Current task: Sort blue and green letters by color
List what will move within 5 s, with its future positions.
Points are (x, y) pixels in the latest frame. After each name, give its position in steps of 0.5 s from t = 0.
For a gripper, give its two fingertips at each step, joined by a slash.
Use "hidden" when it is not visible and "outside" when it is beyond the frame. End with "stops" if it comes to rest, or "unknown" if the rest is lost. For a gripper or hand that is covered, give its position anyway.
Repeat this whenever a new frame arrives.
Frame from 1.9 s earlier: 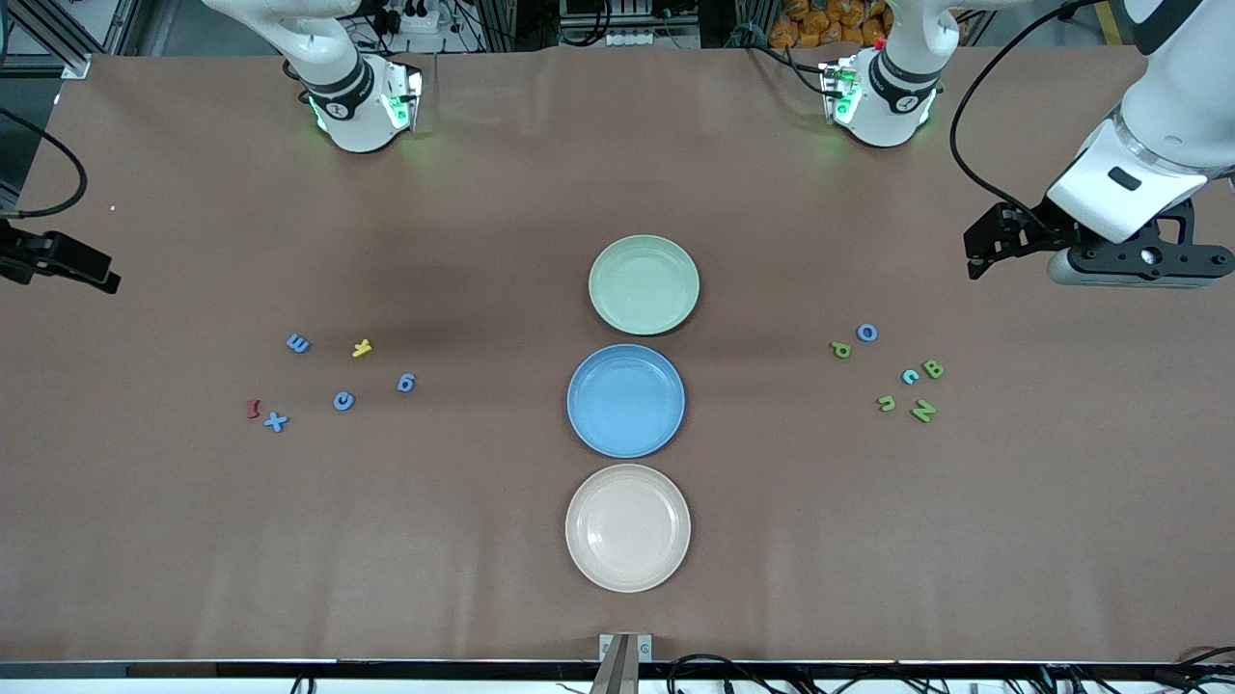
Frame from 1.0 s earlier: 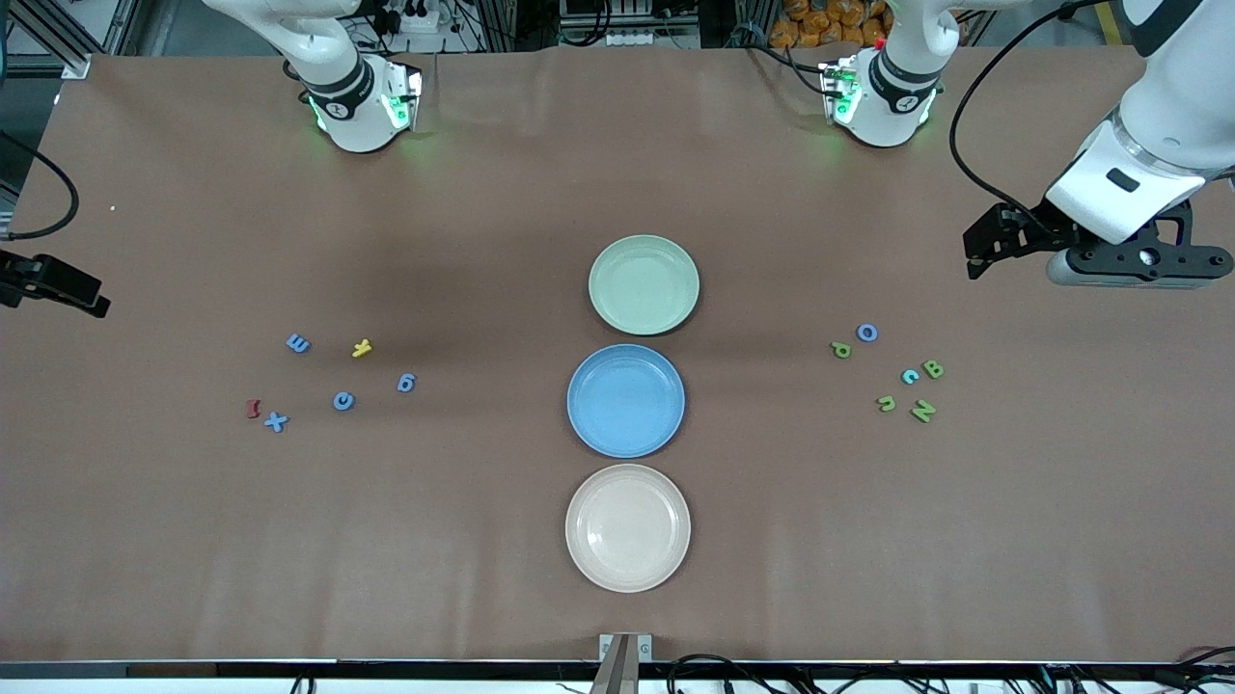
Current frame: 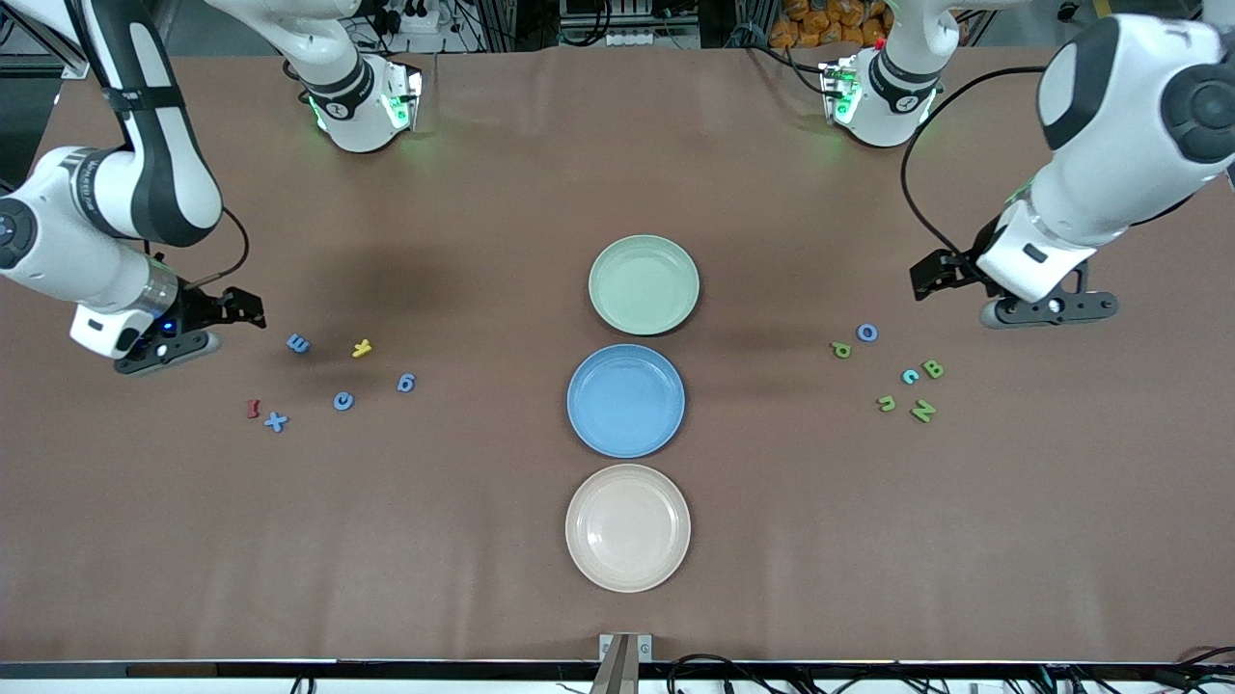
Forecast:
blue letter E: (297, 343) (297, 343) (297, 343) (297, 343) (299, 344) (303, 347) (316, 360) (330, 374) (408, 397) (496, 412) (569, 405)
robot's left gripper: (919, 296)/(985, 291) (887, 293)/(946, 286) (851, 299)/(906, 290) (807, 309)/(859, 306) (793, 334)/(844, 335) (815, 345)/(865, 350) (812, 344)/(861, 354) stops
robot's right gripper: (208, 342)/(261, 324) (229, 345)/(274, 314) (246, 358)/(289, 326) (264, 359)/(304, 329) (278, 349)/(308, 326) (297, 347)/(308, 339) (290, 355)/(302, 348) (322, 367)/(336, 366) (408, 387)/(421, 392) (494, 410)/(507, 416) (582, 391)/(595, 397)

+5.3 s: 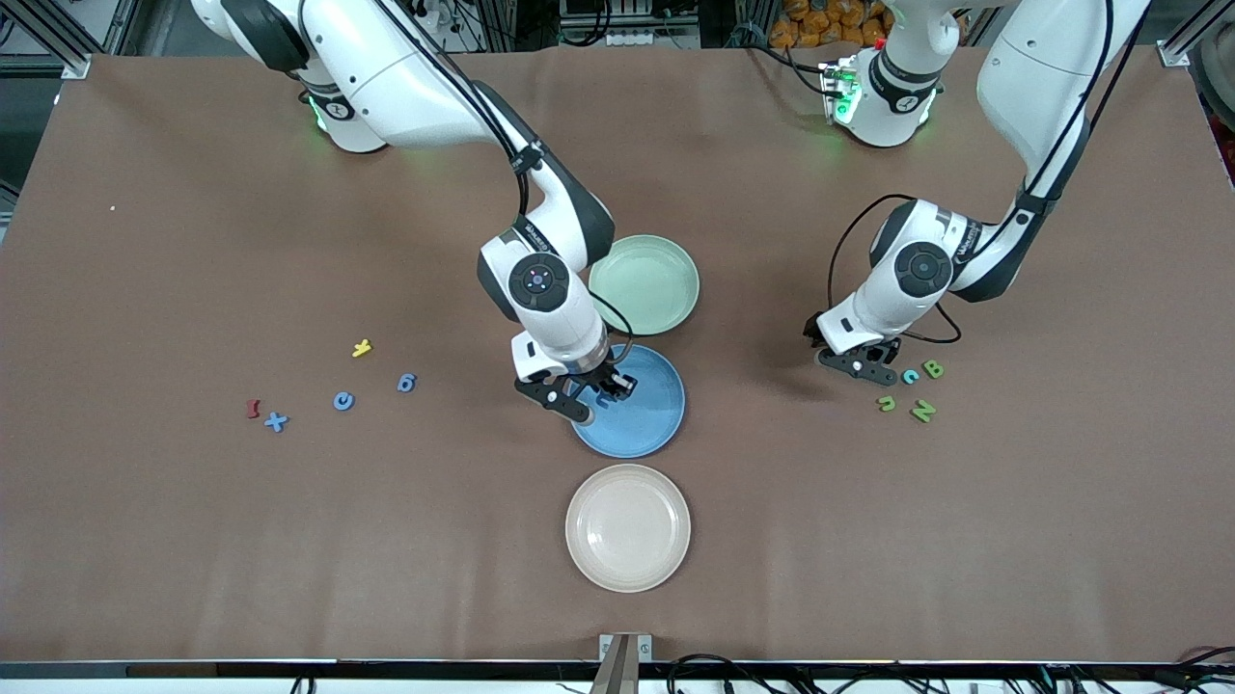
blue lowercase letter g: (405, 382) (405, 382) hidden hidden hidden (405, 382) (405, 384) (409, 390) (436, 406) (526, 401) (583, 401)
robot's left gripper: (815, 345)/(862, 360) (815, 344)/(862, 359) (819, 346)/(858, 358) (827, 351)/(845, 355) (805, 354)/(819, 356) (732, 339)/(746, 339) (664, 299)/(678, 298) (645, 277)/(665, 277) (675, 314)/(724, 308) (773, 373)/(822, 362) (829, 393)/(876, 376)
robot's right gripper: (600, 387)/(618, 396) (544, 372)/(593, 389) (433, 402)/(485, 419) (364, 392)/(410, 414) (366, 378)/(408, 400) (393, 369)/(430, 388) (400, 372)/(423, 384) (405, 380)/(416, 385) (432, 397)/(444, 402) (525, 392)/(537, 397) (585, 390)/(597, 396)

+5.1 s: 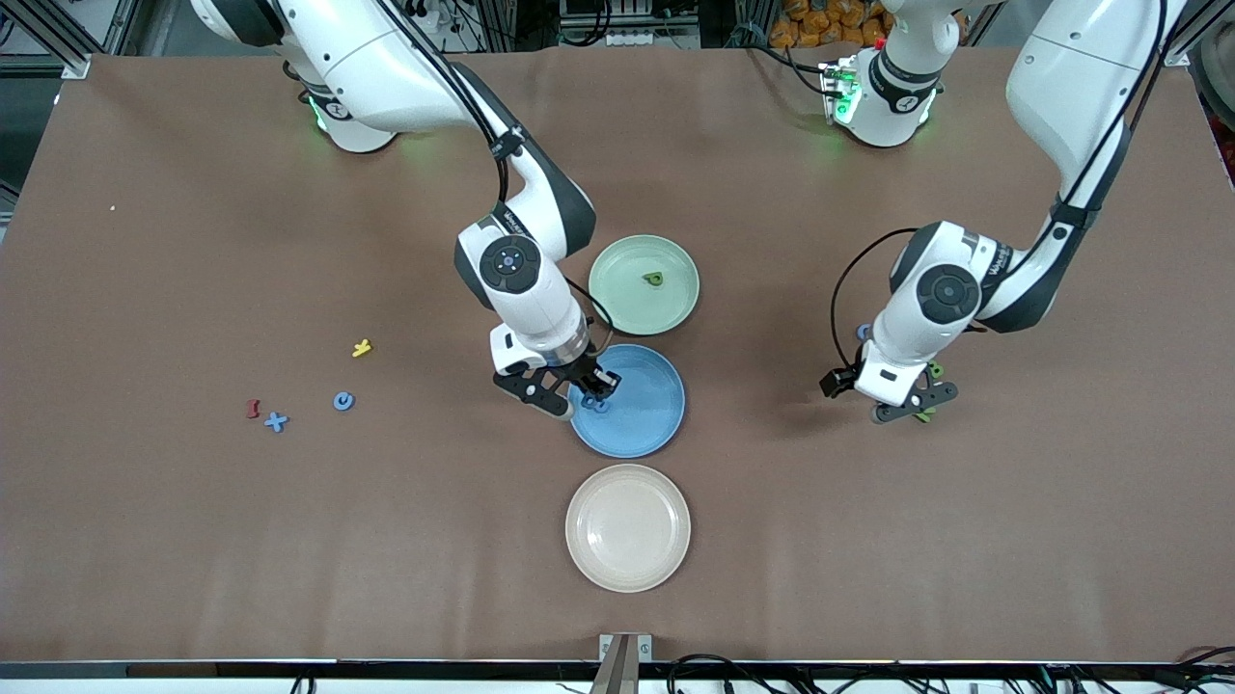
blue lowercase letter g: (590, 401) (604, 430) stops
robot's left gripper: (833, 395)/(880, 378) (841, 413)/(887, 399) (857, 420)/(903, 404) (866, 423)/(909, 407) (859, 415)/(902, 400) (853, 408)/(898, 394) (858, 410)/(904, 396) (861, 411)/(906, 397) (862, 411)/(907, 397) (862, 411)/(908, 396) (873, 409)/(894, 403)
robot's right gripper: (588, 389)/(601, 395) (566, 379)/(607, 401) (479, 389)/(528, 409) (350, 420)/(403, 432) (303, 406)/(351, 415) (308, 400)/(355, 408) (324, 403)/(353, 408) (335, 406)/(352, 409) (359, 416)/(376, 422) (450, 429)/(466, 436) (543, 423)/(560, 428)

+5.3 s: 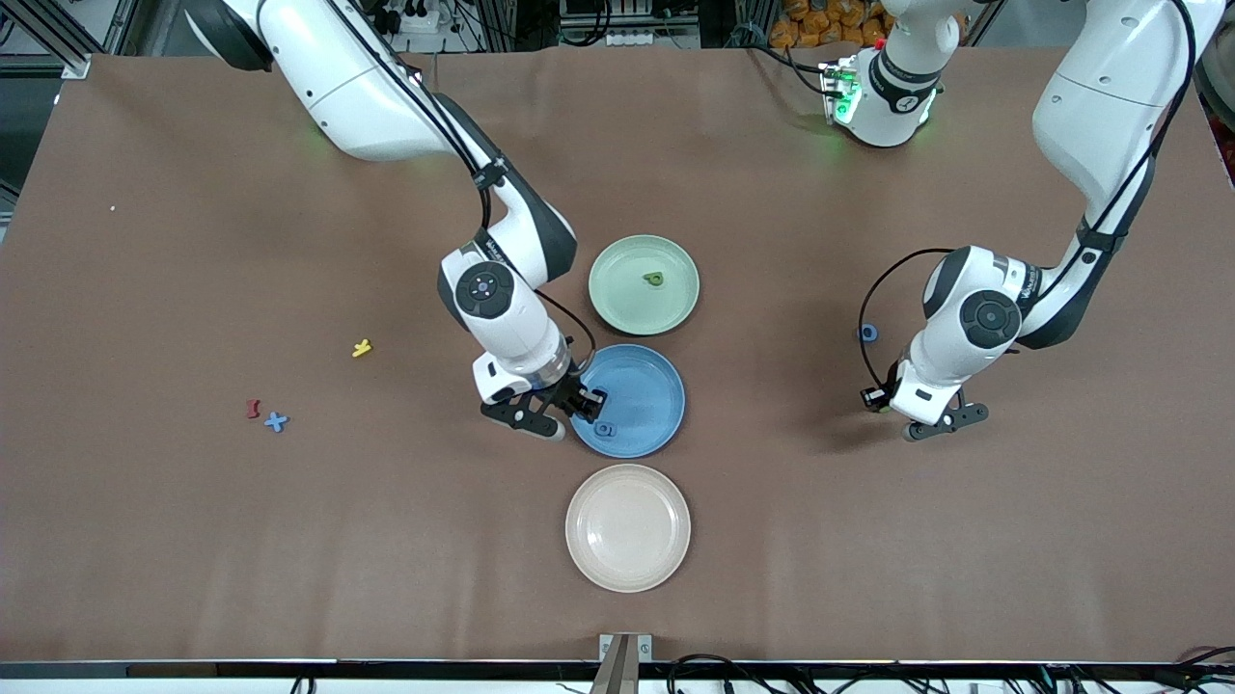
robot's left gripper: (876, 409)/(889, 404) (870, 412)/(883, 407) (792, 380)/(805, 374) (718, 334)/(730, 327) (664, 290)/(676, 283) (614, 273)/(634, 262) (643, 309)/(682, 279) (731, 377)/(771, 345) (796, 402)/(837, 373) (848, 417)/(889, 388) (873, 416)/(913, 388)
robot's right gripper: (574, 412)/(593, 418) (584, 391)/(623, 415) (496, 415)/(545, 428) (374, 447)/(428, 447) (263, 447)/(316, 432) (240, 432)/(289, 406) (249, 430)/(292, 397) (247, 429)/(289, 396) (256, 431)/(298, 399) (269, 428)/(286, 416) (282, 432)/(297, 422)

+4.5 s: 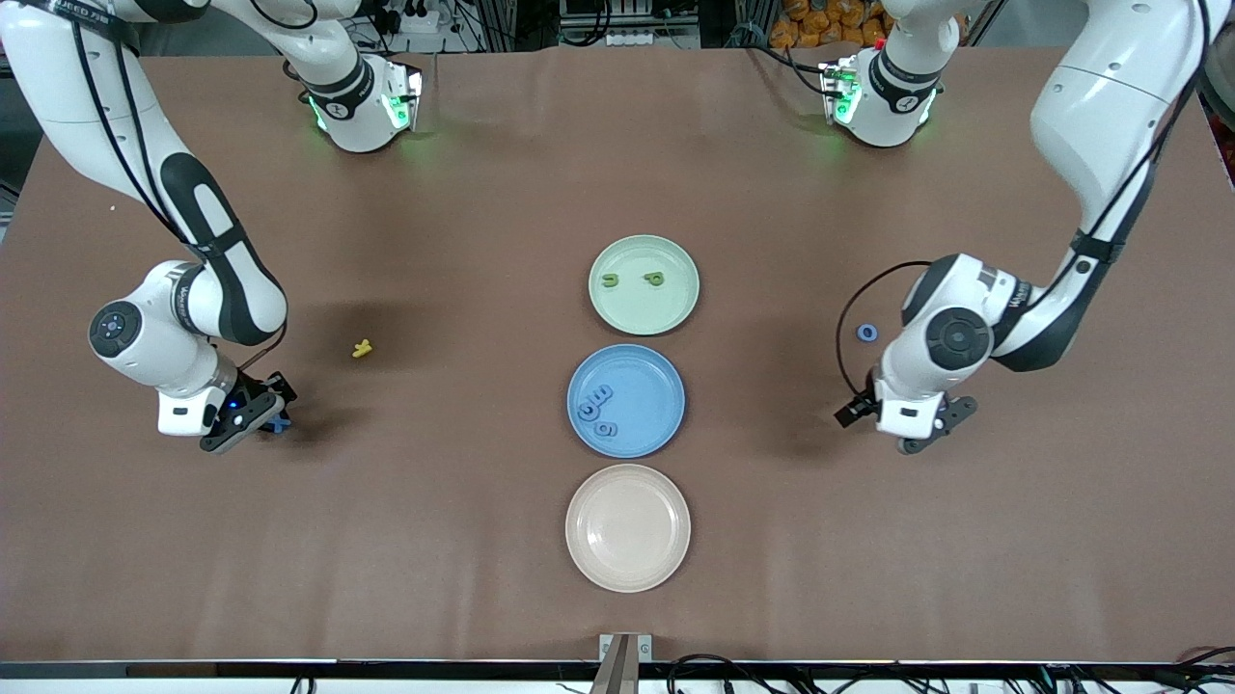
blue letter X: (280, 422) (290, 431) (352, 431) (421, 430) (515, 412) (595, 394) (623, 389) stops
robot's left gripper: (848, 418)/(889, 388) (873, 416)/(913, 388) (898, 421)/(935, 393) (896, 421)/(933, 393) (910, 430)/(944, 401) (906, 431)/(937, 399) (907, 430)/(934, 401) (912, 426)/(925, 413) (910, 428)/(922, 415) (901, 429)/(913, 418) (854, 427)/(866, 416)
robot's right gripper: (269, 428)/(286, 416) (282, 432)/(297, 422) (312, 440)/(328, 432) (395, 436)/(412, 432) (510, 408)/(528, 407) (592, 391)/(609, 390) (605, 380)/(645, 381) (493, 416)/(546, 417) (339, 457)/(394, 464) (221, 466)/(276, 478) (92, 419)/(164, 429)

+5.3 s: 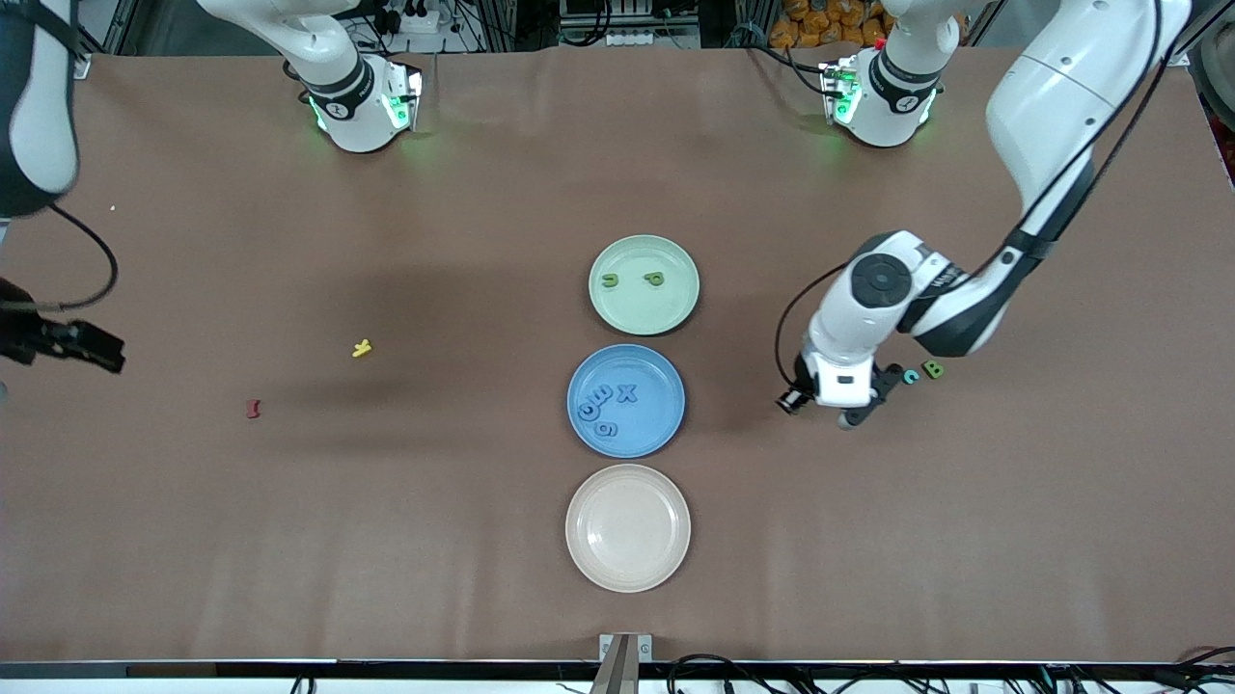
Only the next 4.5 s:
robot's left gripper: (790, 412)/(802, 400) (706, 376)/(717, 364) (646, 321)/(658, 310) (635, 294)/(655, 276) (667, 336)/(702, 303) (750, 386)/(785, 352) (812, 385)/(850, 355) (880, 371)/(922, 345) (927, 367)/(969, 344) (924, 365)/(965, 342)
robot's right gripper: (37, 359)/(118, 367) outside/(88, 277) (27, 264)/(116, 268) (52, 281)/(134, 284) (73, 286)/(154, 287) (65, 289)/(145, 291) (45, 287)/(128, 290) (50, 292)/(133, 295) (42, 294)/(123, 300) (13, 291)/(93, 300)

